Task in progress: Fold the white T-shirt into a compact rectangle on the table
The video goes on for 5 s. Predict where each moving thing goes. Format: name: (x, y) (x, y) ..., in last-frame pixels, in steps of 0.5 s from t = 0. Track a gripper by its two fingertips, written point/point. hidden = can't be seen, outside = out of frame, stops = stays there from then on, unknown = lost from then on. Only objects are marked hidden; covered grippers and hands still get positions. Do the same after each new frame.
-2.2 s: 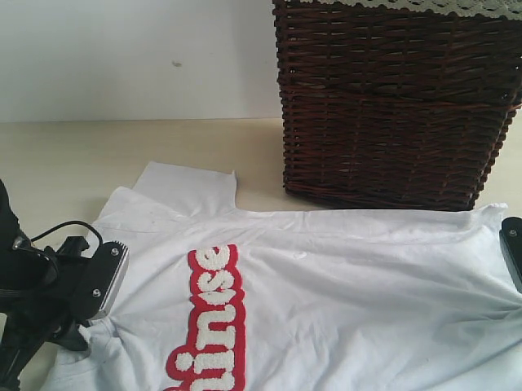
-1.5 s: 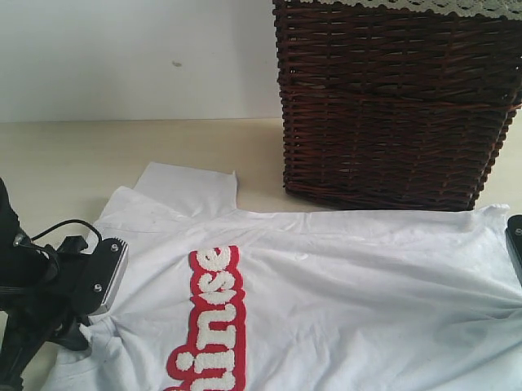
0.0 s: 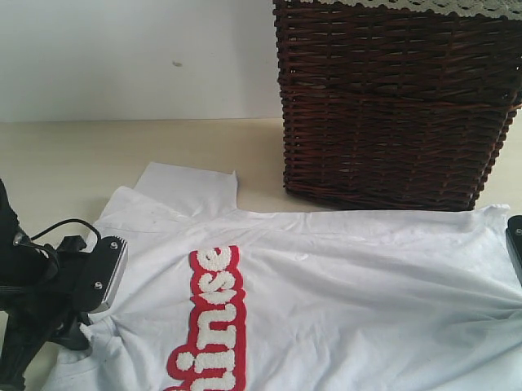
white T-shirt with red lettering: (292, 296) (292, 296) (293, 296) (293, 295) (280, 300) (257, 303) (235, 303) (212, 303) (262, 378) (263, 382) (265, 386)
robot's left gripper: (85, 350)/(82, 358) (85, 350)/(82, 358) (88, 347)/(86, 355) (89, 347)/(87, 355) (79, 291)/(79, 299) outside outside outside stops

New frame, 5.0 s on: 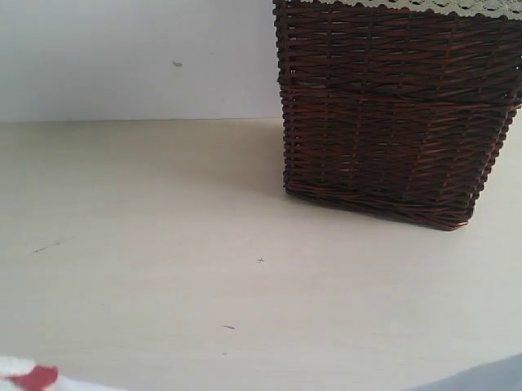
white T-shirt with red lettering: (265, 386) (100, 380) (209, 367) (209, 332) (254, 265) (226, 281) hidden hidden (232, 351) (245, 324) (259, 307)
robot's left gripper: outside outside outside outside outside outside outside outside outside outside (14, 243)/(19, 245)

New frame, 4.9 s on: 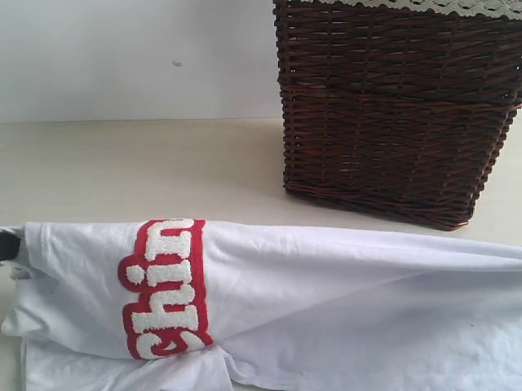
white T-shirt with red lettering: (261, 308) (251, 304) (246, 302) stops
robot's left gripper: (8, 243)/(13, 245) (8, 222)/(24, 229) (18, 176)/(63, 186) (17, 92)/(17, 93) outside outside outside outside stops
robot's right gripper: outside outside outside outside outside outside outside (520, 284)/outside outside outside outside

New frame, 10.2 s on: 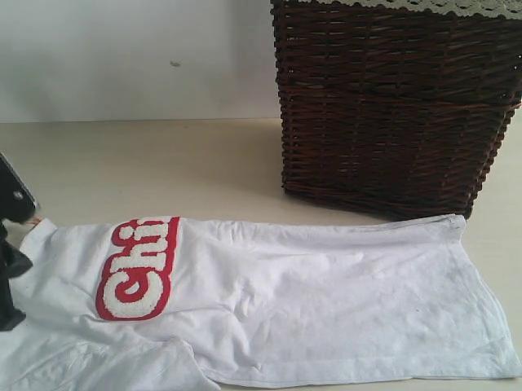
white T-shirt with red lettering: (246, 302) (246, 302) (246, 302) (246, 300) (244, 284) stops
robot's left gripper: (29, 269)/(29, 270) (112, 265)/(112, 266) (135, 251)/(135, 251) (149, 255)/(149, 256) (160, 220)/(160, 220) (60, 330)/(60, 331) (80, 379)/(80, 380) (130, 359)/outside (129, 376)/(128, 377) (109, 323)/(109, 324) (106, 320)/(104, 364)

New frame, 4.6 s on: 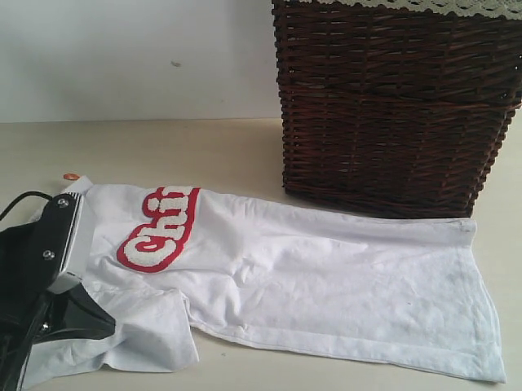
white T-shirt with red lettering: (243, 281) (243, 281) (244, 279) (251, 308) (253, 313) (253, 313) (253, 313) (252, 309) (250, 300) (248, 291) (247, 288)
robot's left gripper: (109, 330)/(109, 331) (100, 327)/(99, 365) (87, 331)/(87, 335) outside (80, 337)/(76, 375) (79, 342)/(75, 383) (98, 292)/(98, 329) (121, 242)/(126, 271) (135, 235)/(140, 261) (125, 175)/(137, 197) (58, 326)/(53, 345)

